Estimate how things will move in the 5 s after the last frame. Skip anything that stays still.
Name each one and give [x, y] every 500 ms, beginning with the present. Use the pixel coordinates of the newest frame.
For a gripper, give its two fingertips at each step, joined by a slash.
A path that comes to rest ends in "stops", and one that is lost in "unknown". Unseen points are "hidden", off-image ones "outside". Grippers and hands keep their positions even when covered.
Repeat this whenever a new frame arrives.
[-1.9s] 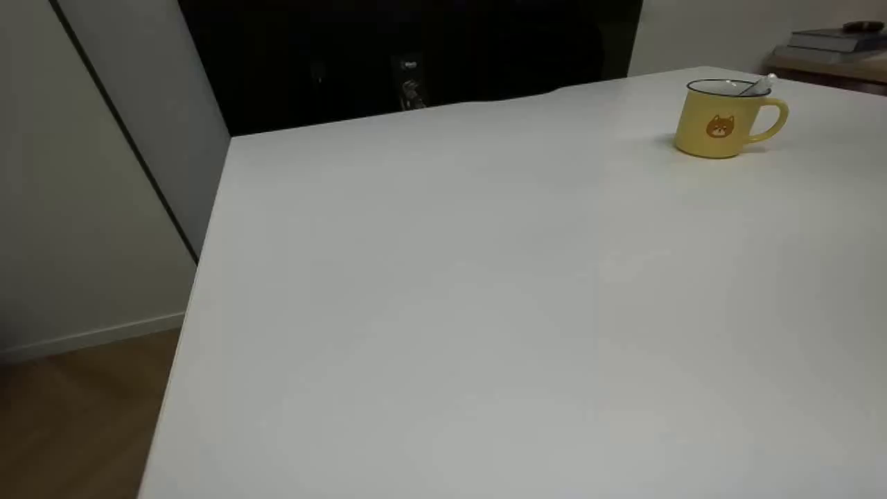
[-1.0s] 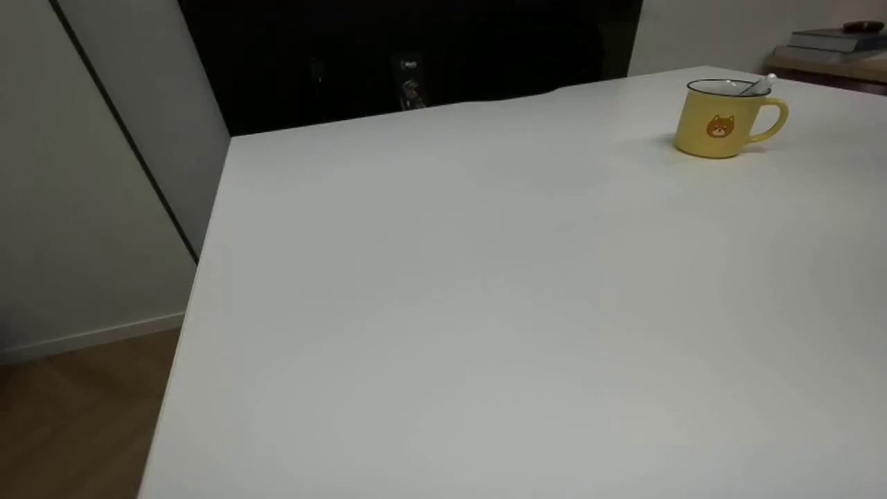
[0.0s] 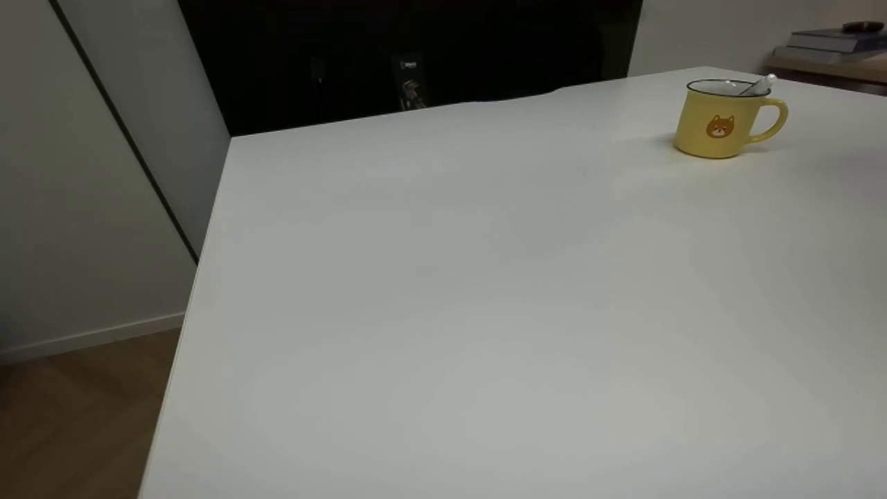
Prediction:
gripper: outside outside outside/[821, 21] [819, 26]/[796, 51] [805, 44]/[785, 68] [814, 57]/[794, 83] [820, 47]/[799, 76] [803, 32]/[780, 65] [788, 27]/[765, 62] [787, 30]/[763, 66] [783, 35]/[759, 71]

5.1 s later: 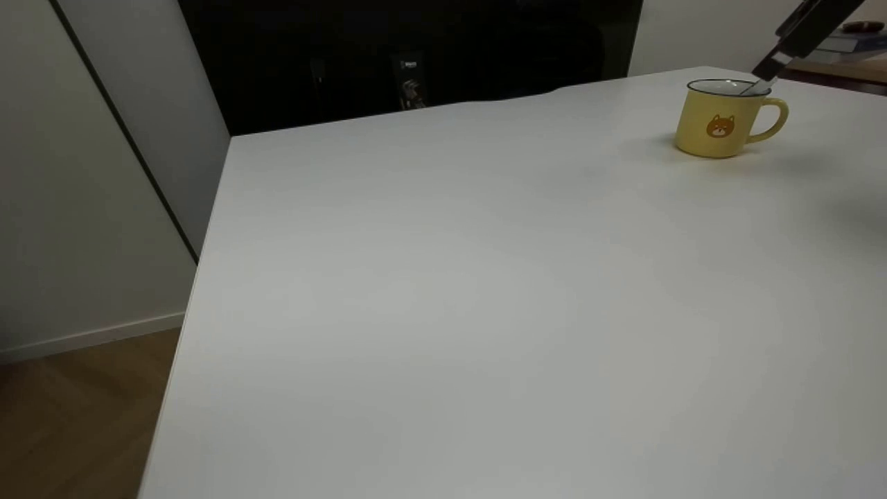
yellow bear mug: [723, 119] [723, 119] [723, 119] [724, 119] [725, 119] [726, 115] [720, 111] [712, 108] stops
white marker with blue cap: [730, 108] [730, 108] [730, 108] [730, 108] [732, 107] [734, 105] [728, 92] [721, 57] [705, 17] [685, 19] [697, 74]
gripper: [783, 37]/[760, 74] [785, 51]/[761, 87] [776, 58]/[756, 87] [768, 79]/[761, 89] [770, 81]/[765, 88] [772, 76]/[767, 82] [766, 61]/[762, 67] [758, 20]/[754, 25] outside outside outside

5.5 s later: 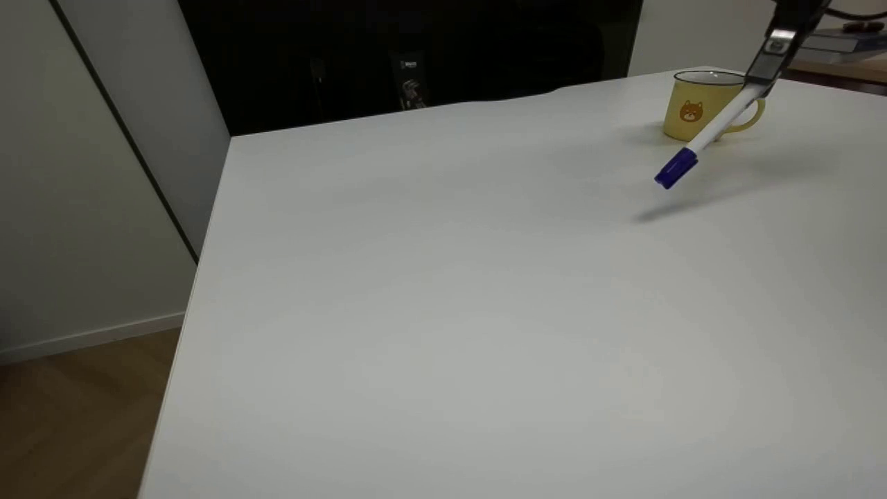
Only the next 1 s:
white marker with blue cap: [711, 133] [720, 172] [729, 210]
gripper: [751, 94]/[754, 85] [758, 131]/[767, 110] [736, 93]/[726, 77]

